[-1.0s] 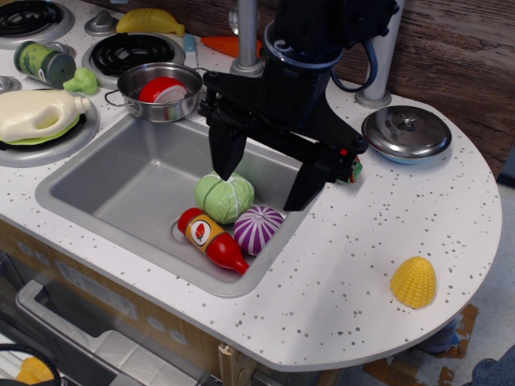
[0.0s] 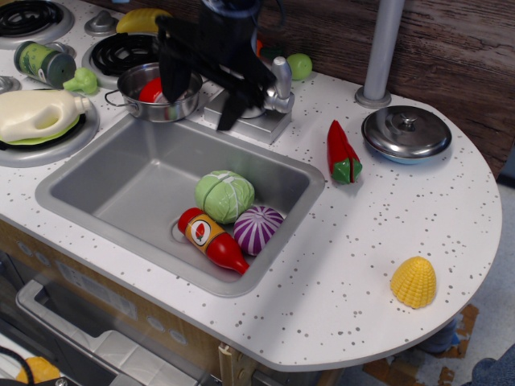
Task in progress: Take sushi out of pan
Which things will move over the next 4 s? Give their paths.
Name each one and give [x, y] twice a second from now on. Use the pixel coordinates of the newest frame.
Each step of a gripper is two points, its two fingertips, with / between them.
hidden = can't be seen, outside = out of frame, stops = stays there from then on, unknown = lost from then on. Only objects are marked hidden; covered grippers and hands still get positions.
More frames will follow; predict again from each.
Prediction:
red and white toy sushi: [163, 92] [163, 92] [163, 92] [163, 92] [163, 92] [155, 85] [132, 56] [89, 78] [36, 136]
black robot gripper: [171, 101]/[223, 130] [145, 78]/[187, 102] [142, 80]/[179, 104] [140, 81]/[173, 102] [141, 87]/[167, 105] [142, 81]/[160, 98] [118, 55]/[137, 72] [75, 78]/[98, 96] [22, 135]/[43, 154]

